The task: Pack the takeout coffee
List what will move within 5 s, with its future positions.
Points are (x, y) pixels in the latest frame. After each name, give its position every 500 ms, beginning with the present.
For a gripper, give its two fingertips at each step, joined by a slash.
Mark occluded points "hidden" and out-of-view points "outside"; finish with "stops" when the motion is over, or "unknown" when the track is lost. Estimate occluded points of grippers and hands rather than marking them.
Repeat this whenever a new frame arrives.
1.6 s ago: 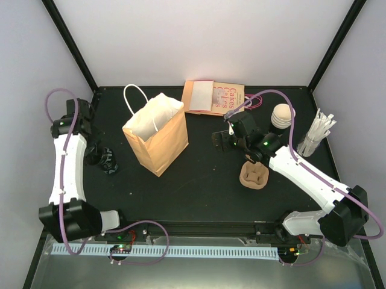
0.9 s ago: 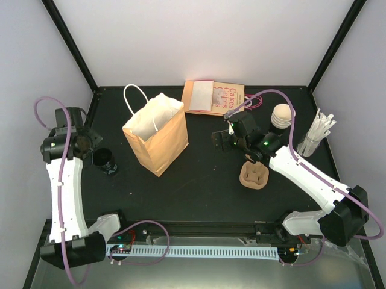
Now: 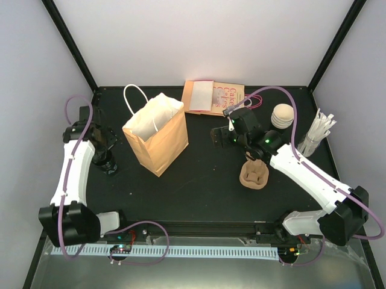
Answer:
black printed paper cup: (105, 159) (105, 159) (105, 159) (105, 159) (105, 159) (103, 158) (101, 157) (100, 156) (89, 142) (96, 151) (109, 160)
black printed paper cup: (106, 161) (106, 161) (106, 161) (106, 161) (106, 161) (104, 160) (103, 159) (102, 158) (91, 144) (98, 153) (111, 162)
robot's left gripper: (99, 155)/(114, 141) (104, 152)/(112, 144) (106, 150)/(111, 145) (106, 151)/(111, 147) (108, 150)/(109, 149) (107, 150)/(107, 150) (103, 145)/(103, 145) (99, 141)/(99, 141) (92, 133)/(92, 133) (98, 145)/(98, 145) (128, 163)/(128, 163)

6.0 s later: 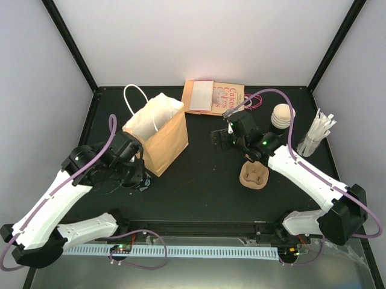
black printed paper cup: (136, 177) (150, 176) (163, 175) (176, 175) (181, 173) (185, 175) stops
black printed paper cup: (139, 179) (152, 178) (164, 177) (177, 176) (182, 174) (186, 176) stops
robot's left gripper: (142, 174)/(142, 174) (159, 180)/(159, 180) (178, 178)/(178, 178) (186, 174)/(186, 174) (191, 172)/(191, 172) (190, 172)/(193, 173) (186, 170)/(198, 177) (186, 163)/(206, 176) (193, 166)/(205, 177) (192, 171)/(202, 179) (191, 176)/(194, 178)
robot's right gripper: (212, 136)/(234, 131) (216, 141)/(238, 137) (218, 148)/(239, 144) (217, 153)/(237, 149) (218, 154)/(239, 151) (219, 154)/(239, 152) (219, 155)/(240, 152) (224, 148)/(246, 145) (223, 151)/(243, 147) (219, 157)/(238, 152) (217, 159)/(236, 155)

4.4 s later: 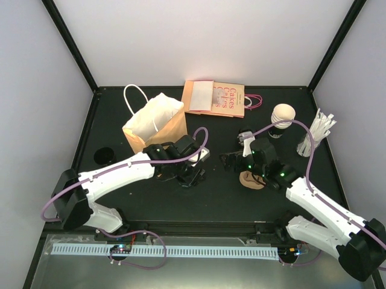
robot's left gripper: (193, 171)/(203, 179) (191, 175)/(195, 178) (190, 176)/(194, 180) (191, 178)/(191, 178) (190, 175)/(190, 175) (189, 175)/(189, 175) (188, 172)/(188, 172) (190, 173)/(190, 173) (192, 174)/(192, 174) stops
robot's right gripper: (220, 156)/(239, 152) (217, 159)/(236, 155) (217, 159)/(236, 155) (217, 159)/(236, 155) (211, 163)/(228, 156) (202, 179)/(217, 165) (201, 180)/(216, 163) (192, 189)/(204, 169) (187, 185)/(197, 166) (187, 182)/(195, 168) (187, 182)/(195, 169)

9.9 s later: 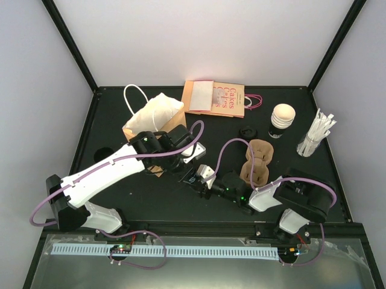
black printed paper cup: (188, 173) (186, 170) (185, 170) (183, 167) (184, 168) (188, 166) (192, 162) (195, 157) (199, 149) (206, 149) (208, 153)
black printed paper cup: (191, 178) (191, 178) (191, 178) (191, 179) (192, 180) (193, 183) stops
robot's left gripper: (188, 172)/(189, 172) (185, 169)/(185, 169) (182, 167)/(182, 167) (179, 164)/(179, 164) (180, 164)/(180, 164) (184, 169)/(184, 169) (188, 167)/(188, 167) (190, 154)/(190, 154) (193, 146)/(193, 146) (211, 149)/(211, 149) (212, 154)/(212, 154)
robot's right gripper: (186, 183)/(193, 170) (184, 181)/(192, 168) (185, 180)/(193, 167) (187, 183)/(196, 168) (187, 185)/(197, 168) (190, 186)/(200, 170) (195, 187)/(206, 170) (199, 182)/(212, 163) (218, 148)/(237, 139) (235, 145)/(258, 147) (260, 137)/(282, 146)

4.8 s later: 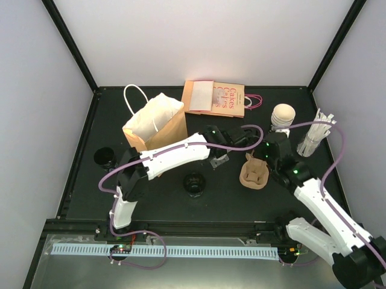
black printed paper cup: (194, 185) (194, 185) (194, 185) (194, 185) (194, 185) (194, 185) (194, 185) (194, 185) (191, 186) (169, 187) (140, 173)
robot's left gripper: (211, 152)/(211, 152) (212, 156)/(212, 156) (209, 150)/(217, 163) (184, 134)/(205, 150) (159, 154)/(182, 161) (170, 168)/(185, 169) (175, 180)/(186, 179) (181, 182)/(186, 182) (182, 184)/(183, 184) (158, 184)/(158, 184) (122, 176)/(123, 176)
robot's right gripper: (251, 138)/(274, 145) (264, 136)/(287, 146) (265, 136)/(287, 146) (259, 137)/(281, 145) (246, 142)/(267, 145) (237, 142)/(258, 144) (238, 144)/(258, 145) (238, 144)/(258, 145) (237, 144)/(257, 146) stops

